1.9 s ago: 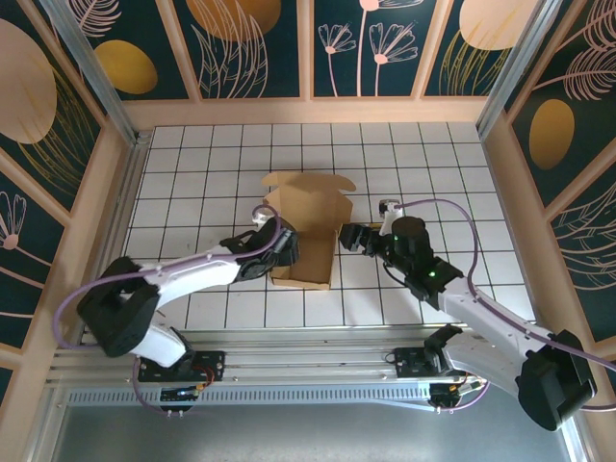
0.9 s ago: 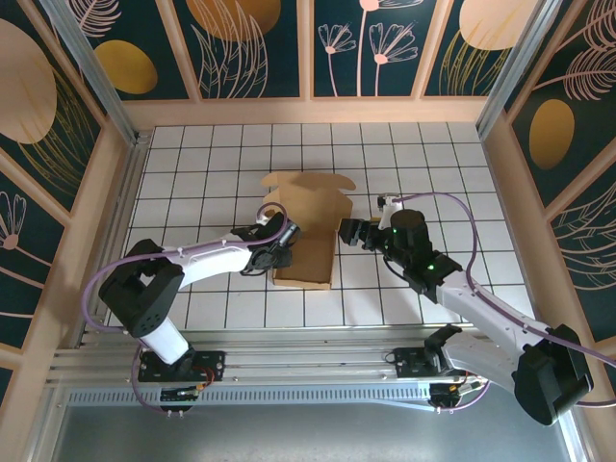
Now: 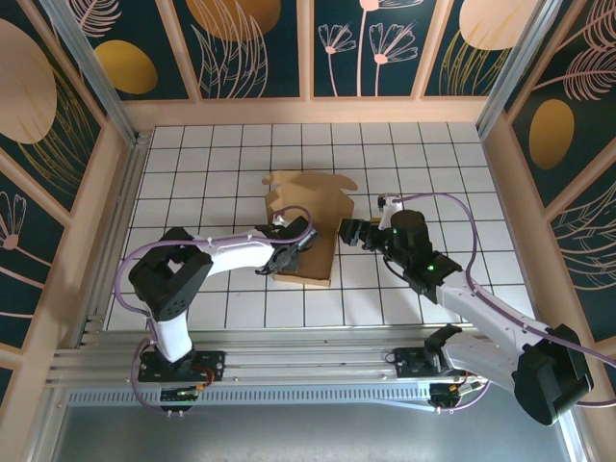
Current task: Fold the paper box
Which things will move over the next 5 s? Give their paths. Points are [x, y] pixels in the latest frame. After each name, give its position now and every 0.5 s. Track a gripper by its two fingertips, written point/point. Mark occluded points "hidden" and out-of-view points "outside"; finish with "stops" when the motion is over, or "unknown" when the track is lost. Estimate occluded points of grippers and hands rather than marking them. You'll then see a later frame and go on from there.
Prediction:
brown cardboard box: [307, 226] [302, 225] [301, 224] [301, 224] [301, 224] [301, 224] [304, 219] [309, 217] [315, 219] [321, 224] [326, 232]
robot's left gripper: [276, 257]/[279, 257] [268, 256]/[274, 258] [264, 255]/[275, 257] [262, 221]/[278, 221] [244, 199]/[258, 196] [251, 206]/[266, 209] [264, 203]/[269, 204] [274, 209]/[275, 209] [281, 208]/[282, 208] [286, 215]/[287, 215] [289, 222]/[290, 222]
robot's right gripper: [343, 221]/[370, 221] [343, 221]/[370, 220] [343, 221]/[369, 220] [349, 211]/[375, 211] [338, 207]/[355, 201] [338, 203]/[346, 199] [338, 199]/[344, 196] [331, 204]/[336, 202] [335, 208]/[340, 207] [342, 219]/[346, 218] [342, 231]/[352, 227]

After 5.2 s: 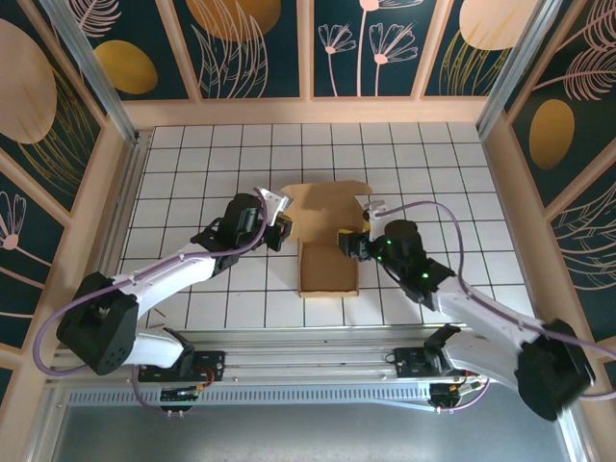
brown cardboard box: [327, 236] [322, 227] [321, 227] [321, 230] [322, 229] [323, 227] [323, 226] [325, 224] stops
robot's left gripper: [290, 222]/[290, 222] [286, 212]/[286, 212] [286, 208]/[290, 211] [255, 195]/[269, 198] [265, 206]/[274, 204] [279, 204]/[283, 203] [289, 204]/[290, 204] [285, 195]/[286, 195] [298, 205]/[298, 205] [308, 207]/[309, 207] [302, 213]/[305, 213]
robot's right gripper: [341, 231]/[361, 223] [333, 191]/[355, 166] [327, 193]/[330, 182] [327, 205]/[328, 200] [329, 195]/[330, 191] [326, 195]/[327, 191] [325, 193]/[325, 192] [327, 192]/[327, 191] [326, 193]/[326, 192] [327, 193]/[327, 192] [328, 201]/[328, 200]

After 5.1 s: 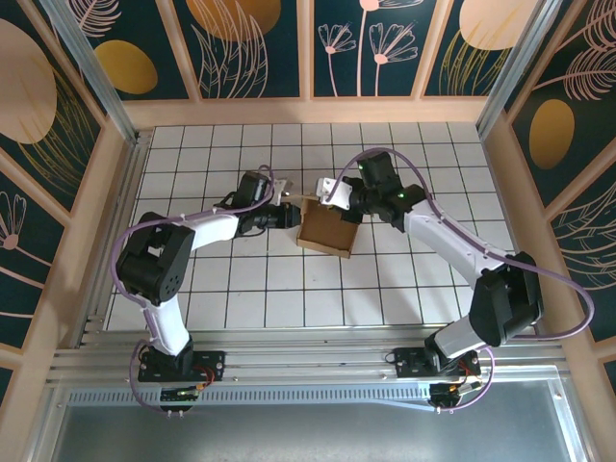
robot's left gripper: [299, 217]/[303, 217] [274, 191]/[282, 191] [266, 209]/[274, 209] [269, 210]/[276, 208] [288, 204]/[294, 201] [301, 208]/[306, 207] [302, 209]/[306, 207] [300, 209]/[305, 207] [279, 200]/[288, 199] [255, 155]/[267, 153] [286, 179]/[296, 174]
robot's right gripper: [329, 203]/[329, 202] [327, 210]/[330, 192] [361, 164]/[377, 155] [392, 202]/[392, 202] [377, 209]/[377, 209] [369, 214]/[370, 214] [362, 214]/[362, 215] stops

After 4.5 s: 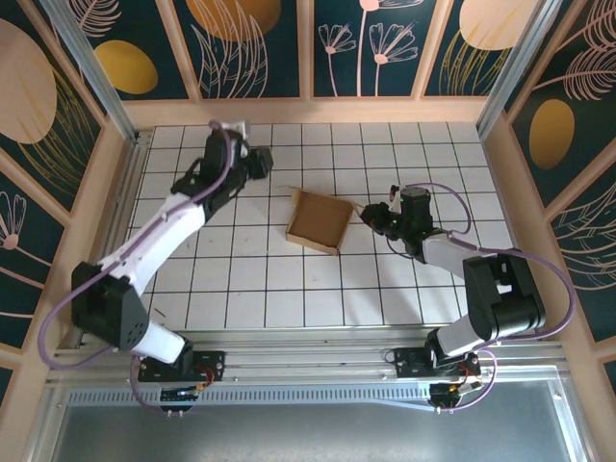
brown cardboard box: [320, 220] [318, 221] [316, 221] [315, 222] [315, 223] [315, 223] [317, 221] [316, 218] [339, 237] stops
robot's left gripper: [254, 157]/[266, 155] [286, 178]/[296, 174] [287, 203]/[297, 196] [286, 201]/[301, 190] [288, 203]/[303, 190] [294, 205]/[308, 191] [296, 205]/[311, 191] [296, 204]/[311, 190] [300, 205]/[316, 192] [287, 198]/[305, 186] [256, 164]/[281, 161]
robot's right gripper: [361, 213]/[363, 214] [360, 211]/[362, 212] [353, 214]/[355, 216] [369, 211]/[372, 213] [358, 215]/[363, 221] [351, 213]/[353, 219] [348, 208]/[350, 212] [344, 202]/[345, 208] [381, 197]/[389, 203] [397, 225]/[411, 233] [339, 251]/[368, 238]

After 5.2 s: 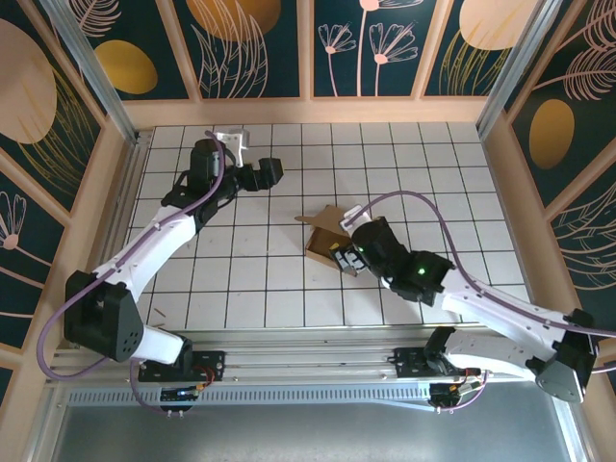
brown cardboard box: [339, 239] [330, 231] [322, 224] [315, 218] [312, 216] [310, 214] [307, 212] [304, 209] [297, 206] [294, 205] [290, 205]
robot's left gripper: [251, 164]/[279, 164] [257, 198]/[282, 198] [245, 204]/[272, 200] [233, 218]/[257, 206] [249, 217]/[269, 206] [259, 219]/[276, 208] [270, 224]/[282, 215] [271, 228]/[282, 219] [274, 224]/[277, 220] [269, 221]/[274, 218] [265, 219]/[269, 216]
robot's right gripper: [338, 245]/[368, 225] [371, 231]/[381, 221] [364, 217]/[364, 215] [335, 206]/[334, 187] [353, 207]/[357, 186] [349, 200]/[352, 192] [345, 196]/[346, 193] [335, 195]/[336, 193] [319, 191]/[321, 190] [317, 190]/[320, 190] [311, 192]/[312, 193]

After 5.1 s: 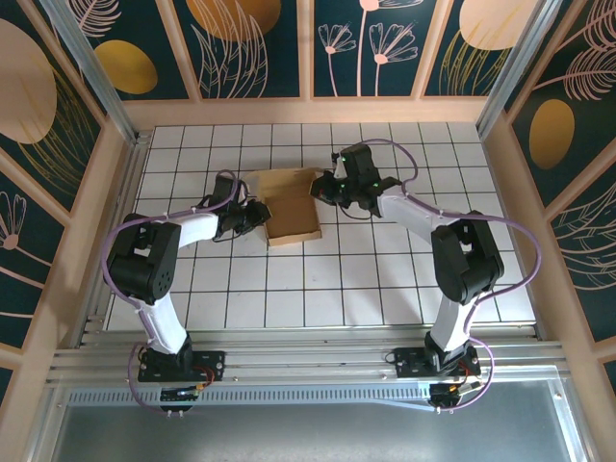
brown cardboard box: [289, 205] [286, 203] [285, 202] [286, 207] [287, 205] [288, 202] [287, 198] [287, 200] [290, 199] [295, 198] [303, 197]
robot's left gripper: [264, 219]/[268, 216] [260, 216]/[265, 214] [259, 216]/[264, 214] [259, 216]/[263, 214] [260, 217]/[270, 213] [246, 233]/[258, 229] [209, 207]/[215, 201] [241, 178]/[241, 177] [256, 187]/[256, 187] [268, 186]/[268, 186] [278, 184]/[278, 184]
robot's right gripper: [311, 192]/[311, 193] [310, 189]/[311, 189] [308, 189]/[308, 189] [309, 199]/[309, 199] [315, 207]/[315, 207] [314, 200]/[315, 201] [313, 196]/[314, 196] stops

